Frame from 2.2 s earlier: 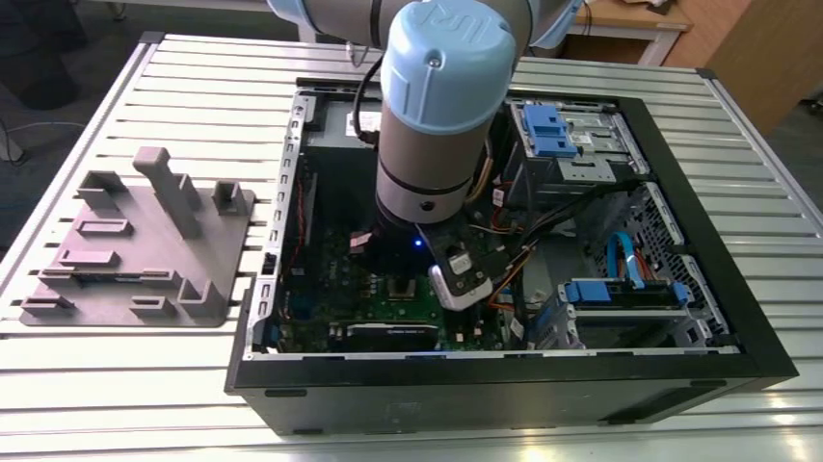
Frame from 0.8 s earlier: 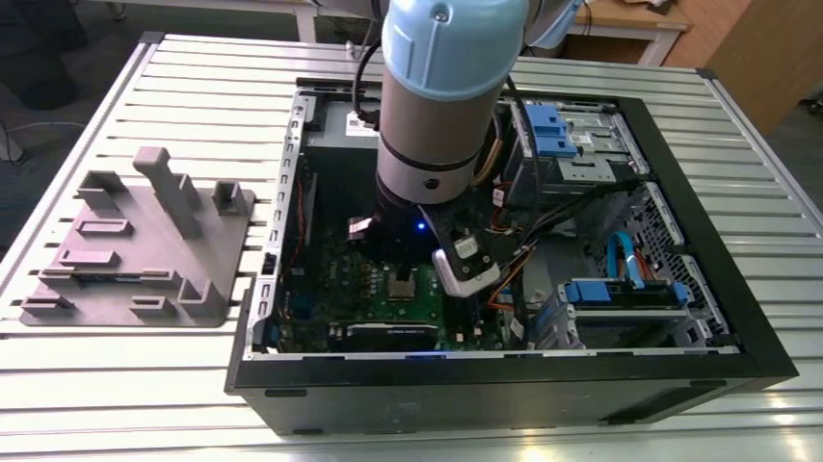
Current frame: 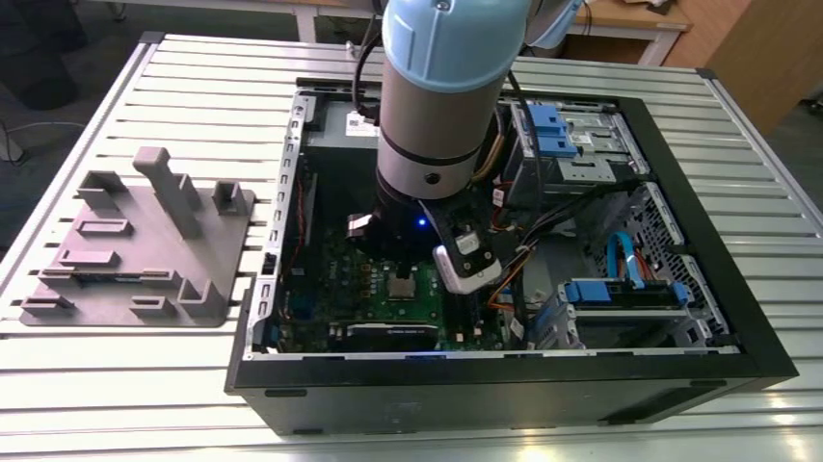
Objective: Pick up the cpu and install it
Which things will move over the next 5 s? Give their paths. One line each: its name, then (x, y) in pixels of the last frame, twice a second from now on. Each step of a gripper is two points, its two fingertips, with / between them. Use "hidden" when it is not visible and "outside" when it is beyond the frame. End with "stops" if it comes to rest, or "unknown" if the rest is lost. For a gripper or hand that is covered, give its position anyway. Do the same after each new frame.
gripper: (410, 283)/(409, 283) (410, 282)/(409, 282) (411, 282)/(411, 282) (418, 282)/(417, 282) (427, 282)/(427, 282) (435, 280)/(435, 280) (440, 280)/(439, 280) (439, 280)/(439, 280) (439, 277)/(439, 277) stops

